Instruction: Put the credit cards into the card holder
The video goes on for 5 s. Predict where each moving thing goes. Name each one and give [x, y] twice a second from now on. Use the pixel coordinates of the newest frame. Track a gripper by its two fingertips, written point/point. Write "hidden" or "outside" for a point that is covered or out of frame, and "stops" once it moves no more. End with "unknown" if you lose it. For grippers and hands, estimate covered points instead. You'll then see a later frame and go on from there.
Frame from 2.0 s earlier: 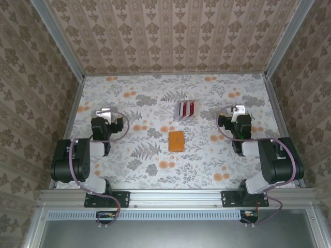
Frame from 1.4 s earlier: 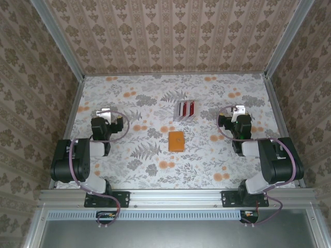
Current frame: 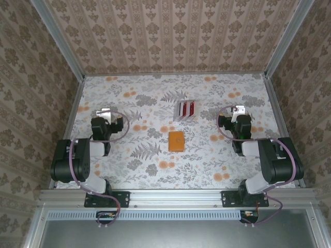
orange card holder wallet: [176, 142] [176, 142] [176, 142] [176, 142] [176, 142] [176, 141] [176, 141] [176, 140] [176, 138] [175, 135] [174, 132]
robot's left gripper: [100, 118]/[118, 117] [99, 118]/[117, 118] [90, 111]/[108, 106] [128, 115]/[146, 115] [150, 121]/[166, 125] [148, 122]/[163, 124] [149, 126]/[164, 126] [155, 132]/[168, 131] [163, 135]/[172, 132] [170, 131]/[177, 128] [174, 130]/[175, 130]
robot's right gripper: [222, 114]/[240, 114] [226, 111]/[245, 113] [236, 112]/[252, 120] [194, 120]/[210, 119] [175, 142]/[187, 137] [175, 143]/[182, 140] [176, 141]/[182, 139] [179, 138]/[179, 138] [183, 138]/[183, 138] [179, 133]/[179, 133] [180, 132]/[180, 132]

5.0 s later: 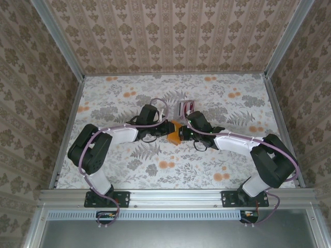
orange card holder wallet: [174, 132] [173, 131] [173, 128] [173, 125] [174, 120] [175, 118] [179, 126] [182, 132] [183, 134] stops
robot's left gripper: [174, 130]/[175, 130] [171, 128]/[173, 128] [171, 126]/[172, 126] [171, 123]/[172, 123] [172, 117]/[174, 117] [173, 115]/[174, 114] [170, 120]/[174, 118] [164, 131]/[171, 127] [170, 127]/[178, 125] [174, 131]/[182, 129] [174, 132]/[181, 131]
robot's right gripper: [180, 132]/[180, 132] [184, 131]/[184, 131] [185, 130]/[187, 130] [182, 127]/[189, 129] [183, 124]/[189, 127] [182, 122]/[183, 123] [186, 123]/[186, 123] [191, 128]/[191, 128] [191, 129]/[192, 129] [190, 130]/[190, 130] [189, 129]/[189, 129]

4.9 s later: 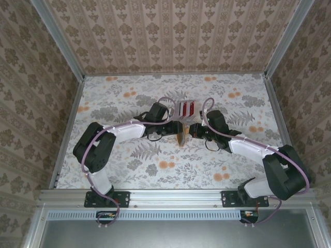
robot's left gripper: [174, 132]/[182, 130] [174, 131]/[176, 131] [172, 133]/[173, 133] [170, 137]/[170, 137] stops
robot's right gripper: [189, 129]/[189, 129] [189, 129]/[190, 129] [196, 138]/[197, 138] [199, 142]/[199, 142] [201, 131]/[206, 132] [188, 133]/[193, 135] [187, 136]/[192, 138] [188, 137]/[193, 139] [184, 136]/[190, 138] [179, 132]/[185, 133] [177, 132]/[182, 134]

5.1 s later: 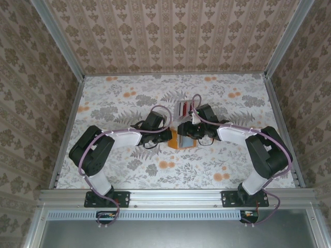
robot's left gripper: [170, 136]/[171, 136] [171, 136]/[171, 136] [170, 136]/[171, 136] [167, 139]/[170, 138] [154, 134]/[159, 132] [156, 129]/[162, 128] [157, 122]/[163, 121] [146, 120]/[152, 118] [140, 123]/[145, 121] [143, 114]/[148, 112] [147, 104]/[153, 102]
robot's right gripper: [177, 132]/[182, 134] [172, 133]/[177, 135] [175, 134]/[181, 136] [181, 137]/[186, 138] [182, 139]/[188, 139] [180, 135]/[186, 135] [180, 123]/[187, 124] [191, 122]/[199, 123] [194, 120]/[202, 121] [190, 107]/[198, 108] [193, 105]/[201, 107]

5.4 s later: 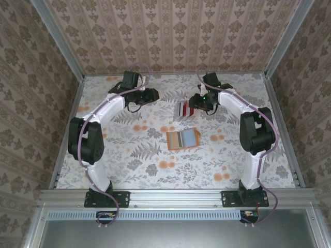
robot's left gripper: [153, 100]/[158, 97] [160, 95]/[165, 94] [161, 96]/[166, 95] [171, 105]/[176, 104] [174, 111]/[179, 110] [173, 111]/[178, 111] [167, 110]/[172, 109] [169, 114]/[174, 114] stops
robot's right gripper: [190, 106]/[197, 108] [192, 107]/[199, 109] [189, 109]/[196, 111] [186, 109]/[193, 111] [184, 107]/[191, 109] [182, 107]/[189, 109] [183, 107]/[189, 109] [183, 107]/[189, 109] [183, 108]/[189, 109] stops

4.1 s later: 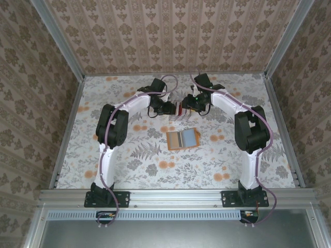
gold credit card: [187, 107] [188, 107] [189, 106] [190, 105] [191, 106] [192, 107] [189, 114] [185, 119] [181, 127] [182, 133] [183, 135]
robot's left gripper: [169, 114]/[174, 114] [169, 114]/[174, 114] [169, 114]/[174, 114] [169, 114]/[173, 114] [169, 114]/[173, 114] [168, 114]/[173, 114] [167, 111]/[172, 111] [157, 108]/[163, 108] [153, 128]/[159, 127] [158, 133]/[163, 132] [162, 137]/[166, 136]
robot's right gripper: [183, 108]/[189, 109] [184, 107]/[189, 108] [187, 108]/[188, 108] [190, 107]/[190, 107] [191, 106]/[191, 106] [194, 105]/[194, 105] [191, 117]/[191, 117] [188, 119]/[188, 119] [183, 128]/[183, 128] [184, 133]/[185, 133] [187, 136]/[187, 136]

